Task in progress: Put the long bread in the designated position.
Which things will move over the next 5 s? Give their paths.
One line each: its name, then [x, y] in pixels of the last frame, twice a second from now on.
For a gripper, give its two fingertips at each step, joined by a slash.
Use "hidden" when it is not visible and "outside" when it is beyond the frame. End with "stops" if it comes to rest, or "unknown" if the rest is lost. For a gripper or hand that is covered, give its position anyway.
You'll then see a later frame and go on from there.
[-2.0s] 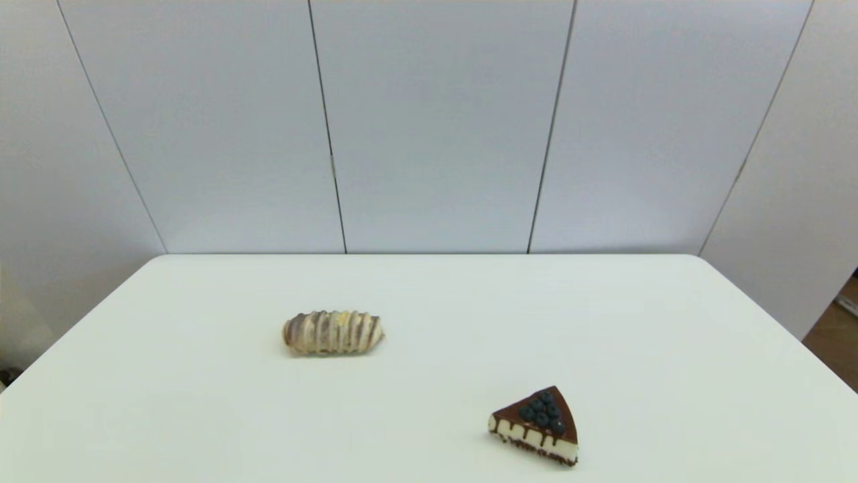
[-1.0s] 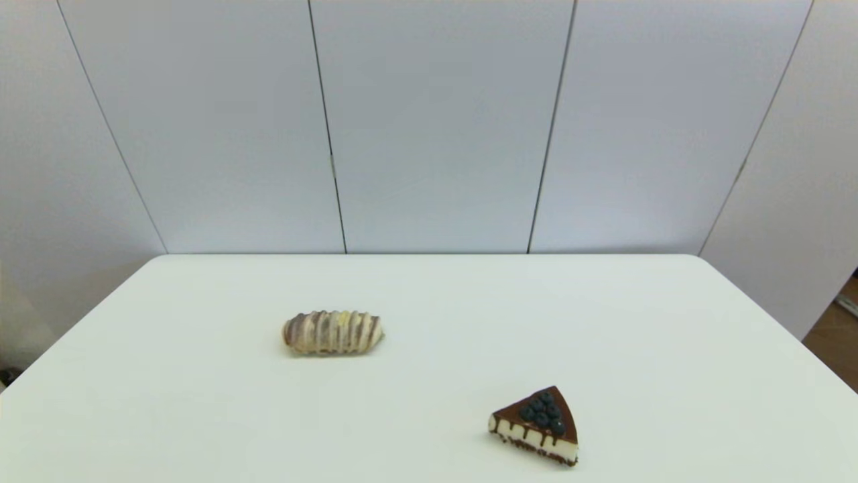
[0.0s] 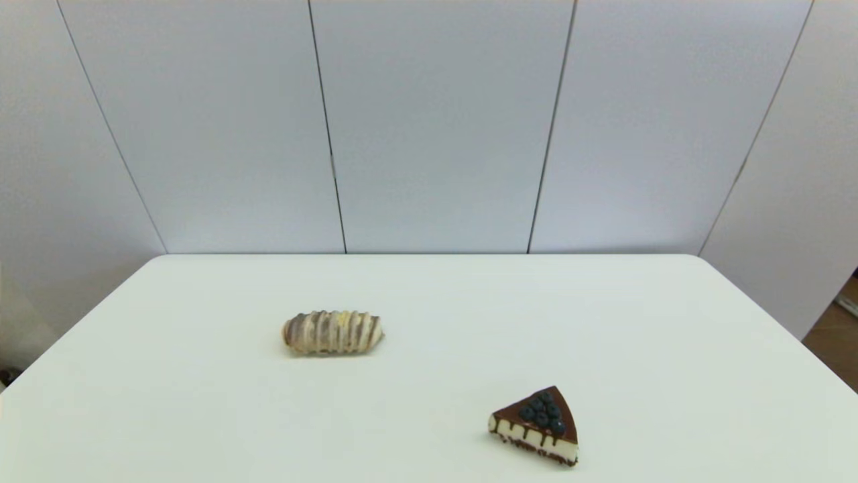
long striped bread: [332, 333] [332, 333] [332, 333] [332, 333] [332, 333] [332, 333] [332, 333] [334, 331] [349, 319] [388, 309] [441, 312]
robot's left gripper: outside outside/[15, 459] [14, 269]/[113, 307] [231, 228]/[268, 285] [305, 267]/[308, 328] [330, 292]/[326, 350] [342, 299]/[337, 354] [341, 318]/[340, 338] [352, 322]/[351, 326] [409, 289]/[409, 294] [475, 296]/[476, 300]

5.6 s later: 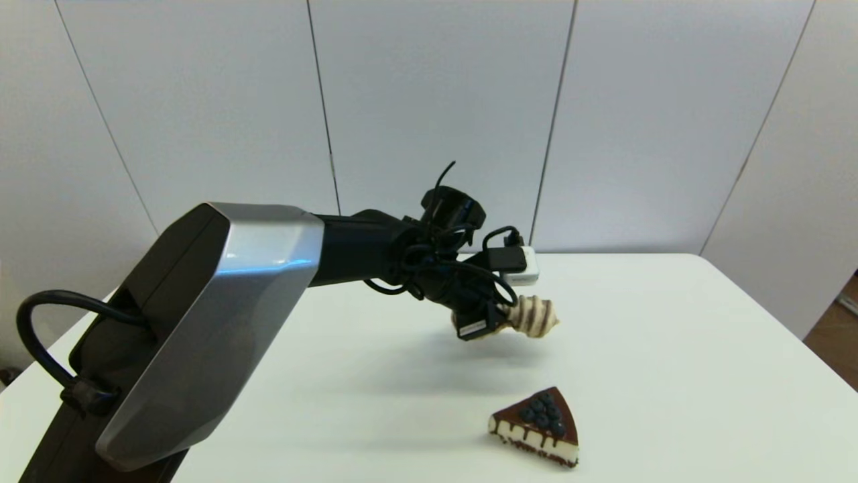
long striped bread: [505, 315] [515, 332] [515, 334] [518, 340] [521, 347] [524, 354] stops
robot's left gripper: [513, 310]/[514, 314] [521, 326]/[522, 330] [521, 327]/[522, 331] [520, 316]/[526, 344] [519, 306]/[529, 354] [517, 302]/[529, 357] [517, 300]/[530, 358] [517, 292]/[530, 353] [514, 286]/[528, 348] [440, 231]/[460, 295] [271, 205]/[300, 274]

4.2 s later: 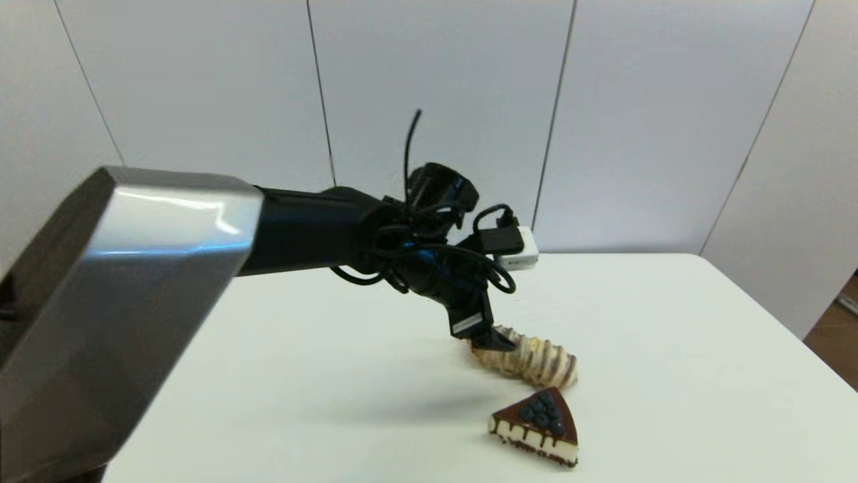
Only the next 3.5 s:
robot's left gripper: [500, 275]/[516, 339] [382, 208]/[404, 271] [188, 233]/[230, 306] [20, 335]/[114, 395] outside outside outside outside

